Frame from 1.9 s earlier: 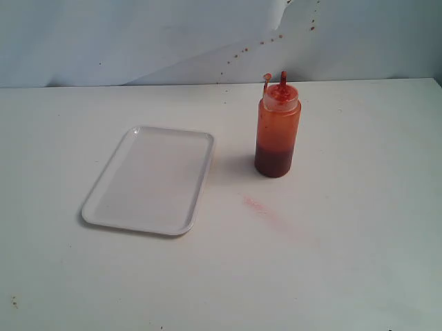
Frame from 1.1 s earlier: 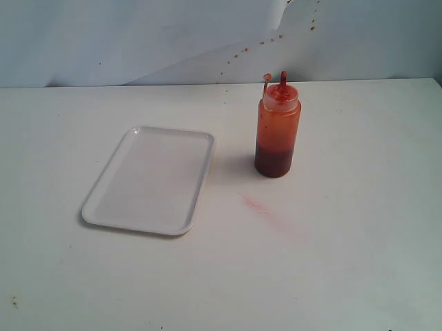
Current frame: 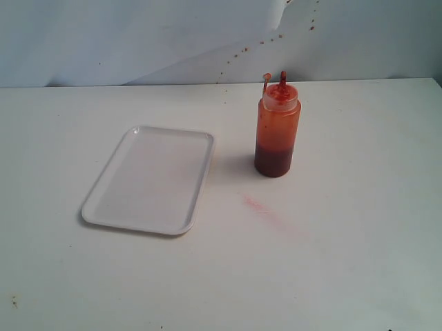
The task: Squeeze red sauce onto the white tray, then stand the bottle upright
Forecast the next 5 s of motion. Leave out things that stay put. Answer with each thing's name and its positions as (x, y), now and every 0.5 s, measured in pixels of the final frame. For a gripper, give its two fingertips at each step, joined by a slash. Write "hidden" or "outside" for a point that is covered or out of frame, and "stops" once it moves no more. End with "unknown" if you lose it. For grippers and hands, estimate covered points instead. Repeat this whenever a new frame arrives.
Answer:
robot's left gripper: outside outside outside outside outside outside outside (49, 176)/(49, 176) (99, 176)/(100, 176) (77, 170)/(77, 170) (138, 201)/(138, 201)

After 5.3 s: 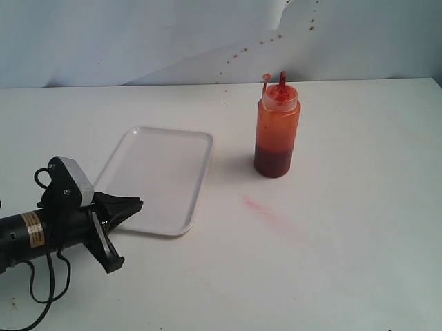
robot's left gripper: (141, 204)/(141, 204) (150, 206)/(151, 206) (151, 207)/(152, 208) (151, 207)/(152, 208) (152, 203)/(152, 204) (151, 198)/(151, 198) (150, 198)/(151, 199) (132, 170)/(166, 209) (121, 153)/(160, 188) (179, 116)/(201, 149) (213, 123)/(234, 158)

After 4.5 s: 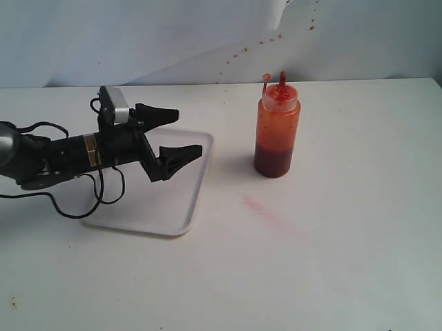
red sauce squeeze bottle: (277, 130) (277, 130) (277, 130) (277, 130) (277, 130) (278, 129) (278, 129) (278, 129) (276, 126) (268, 111) (260, 96)
robot's left gripper: (179, 116)/(201, 149) (213, 123)/(234, 158) (232, 128)/(254, 166) (250, 126)/(271, 166) (255, 128)/(278, 166) (263, 130)/(288, 163) (270, 133)/(294, 168) (267, 135)/(293, 169) (270, 143)/(292, 166) (263, 138)/(280, 162) (260, 122)/(273, 145)

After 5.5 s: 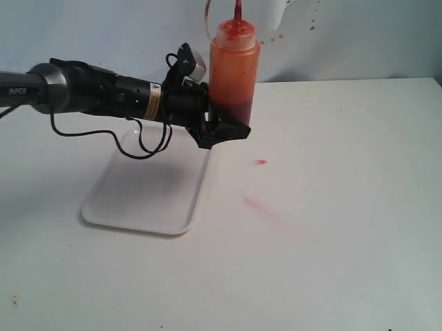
red sauce squeeze bottle: (233, 74) (166, 43) (91, 61) (50, 94) (40, 110) (38, 112) (37, 115) (36, 116) stops
robot's left gripper: (237, 108)/(249, 131) (183, 80)/(202, 99) (117, 97)/(148, 117) (67, 127)/(107, 148) (52, 133)/(95, 152) (51, 135)/(94, 155) (48, 138)/(91, 158) (48, 141)/(91, 161) (48, 144)/(90, 164) stops

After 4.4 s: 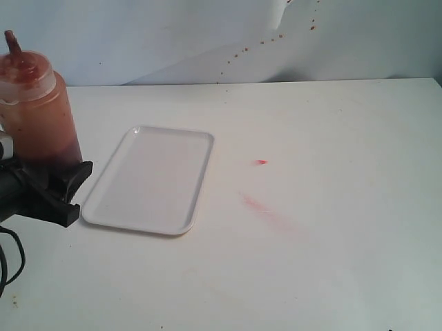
red sauce squeeze bottle: (37, 118) (38, 118) (38, 118) (39, 119) (39, 119) (39, 119) (39, 119) (39, 119) (39, 119) (41, 117) (43, 108)
robot's left gripper: (47, 145)/(90, 165) (47, 145)/(90, 165) (47, 145)/(90, 165) (47, 145)/(90, 165) (47, 145)/(90, 165) (47, 145)/(90, 165) (47, 145)/(90, 165) (47, 144)/(90, 165) (47, 144)/(90, 165) (46, 143)/(89, 165) (41, 120)/(85, 150)
robot's right gripper: outside outside outside outside outside outside outside outside outside (404, 12)/(404, 12) (357, 33)/(357, 33)

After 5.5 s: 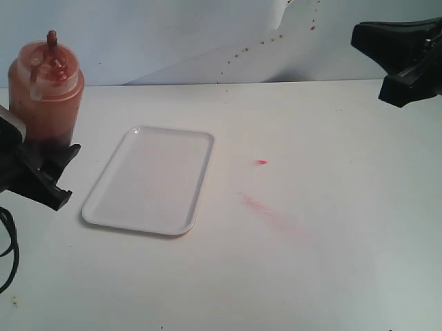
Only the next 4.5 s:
red sauce squeeze bottle: (46, 103) (39, 105) (40, 106) (43, 110) (44, 111) (48, 116) (37, 97) (31, 82) (32, 71) (33, 62)
robot's left gripper: (33, 118)/(76, 147) (25, 122)/(69, 150) (25, 122)/(69, 150) (25, 125)/(68, 154) (25, 125)/(68, 154) (27, 124)/(67, 157) (7, 122)/(51, 152) (16, 92)/(58, 123) outside outside
robot's right gripper: (356, 32)/(356, 32) (357, 33)/(357, 33) (357, 33)/(357, 33) (358, 35)/(358, 35) (356, 37)/(356, 37) (302, 62)/(302, 62) (302, 50)/(302, 50) (313, 45)/(313, 45) (315, 46)/(315, 46) (278, 78)/(280, 76)

